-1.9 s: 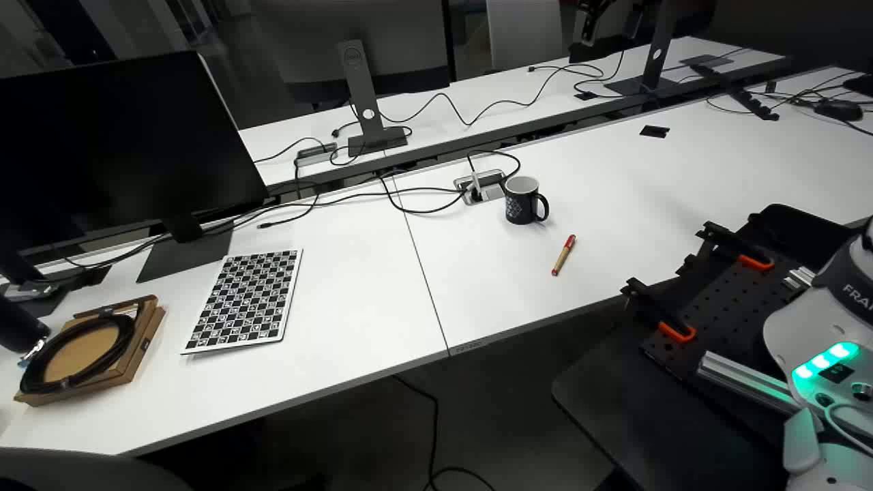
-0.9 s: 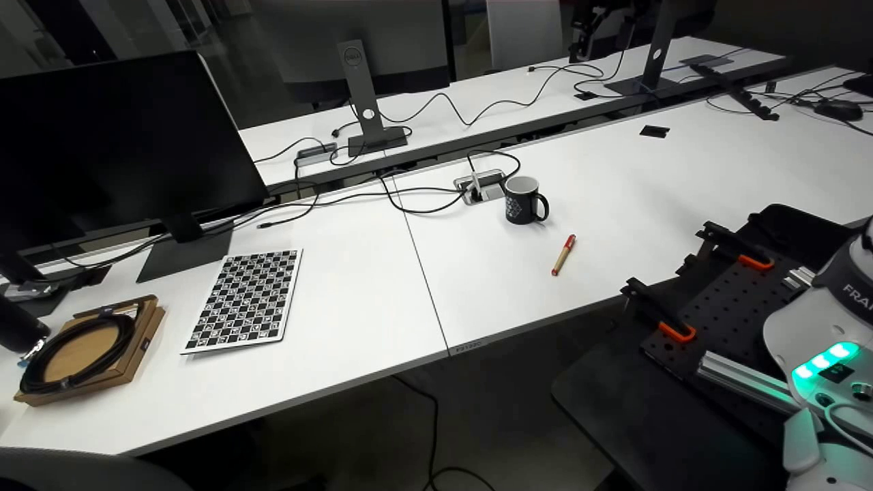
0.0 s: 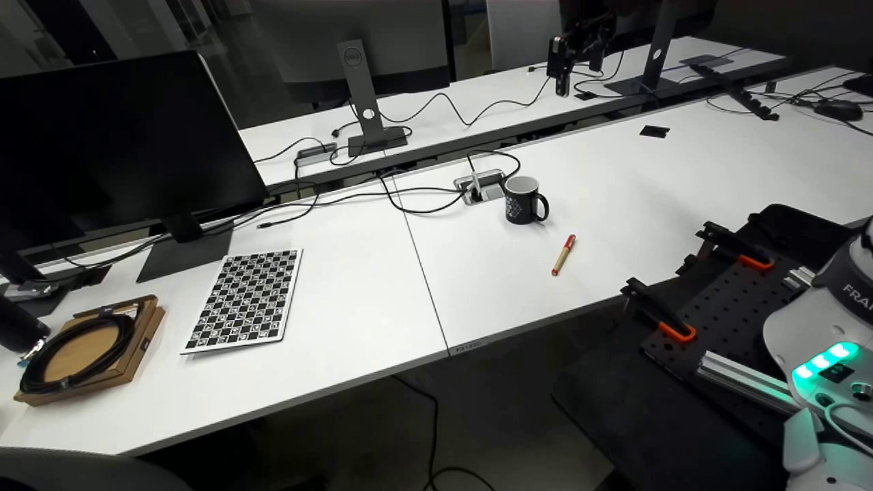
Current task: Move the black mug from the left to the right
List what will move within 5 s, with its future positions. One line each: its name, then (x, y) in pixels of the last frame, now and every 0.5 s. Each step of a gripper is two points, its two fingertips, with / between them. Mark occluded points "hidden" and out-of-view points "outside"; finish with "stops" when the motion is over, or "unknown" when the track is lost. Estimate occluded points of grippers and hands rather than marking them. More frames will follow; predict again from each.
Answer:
gripper: (592, 70)/(562, 95) (585, 101)/(557, 126) (581, 124)/(557, 145) (582, 129)/(560, 150) (563, 160)/(548, 182) (541, 170)/(526, 190) (547, 171)/(531, 190) (553, 180)/(536, 200) (554, 184)/(536, 203) stops

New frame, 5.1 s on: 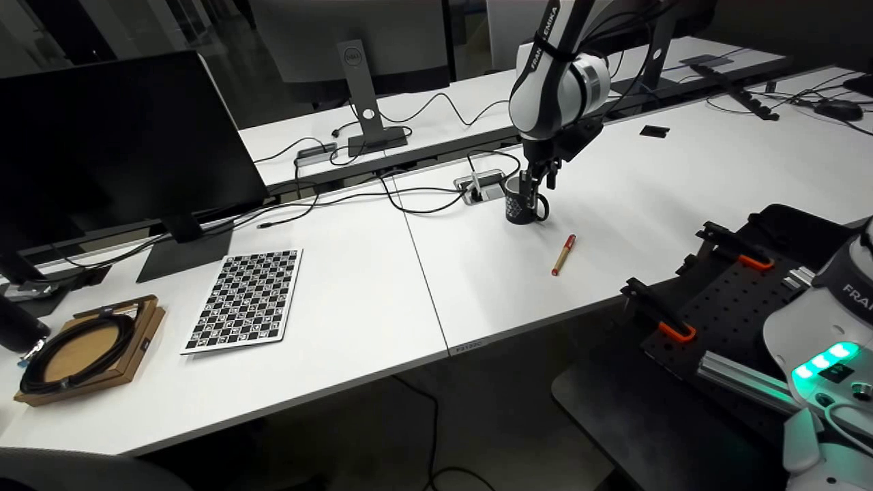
black mug: (524, 200) (524, 200) (525, 199) (527, 197) (528, 195) (542, 186) (555, 177) (569, 174) (588, 170) (615, 167) (636, 165)
gripper: (549, 188)/(531, 206) (545, 197)/(534, 209) (541, 201)/(538, 204) (542, 201)/(538, 204) (546, 197)/(542, 200) (561, 184)/(556, 186) (569, 182)/(563, 184) (580, 180)/(574, 181) (596, 177)/(589, 177) (623, 173)/(616, 174) (646, 171)/(639, 172)

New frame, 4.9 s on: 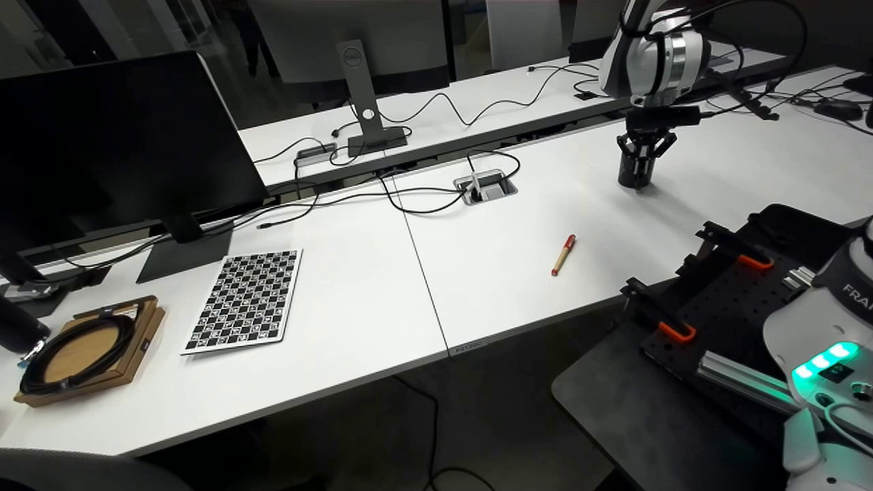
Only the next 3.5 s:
gripper: (644, 172)/(637, 172) (648, 173)/(640, 173) (656, 174)/(632, 175) (663, 147)/(625, 148) (647, 101)/(609, 108) (598, 88)/(564, 100) (525, 105)/(497, 120) (531, 104)/(502, 119)

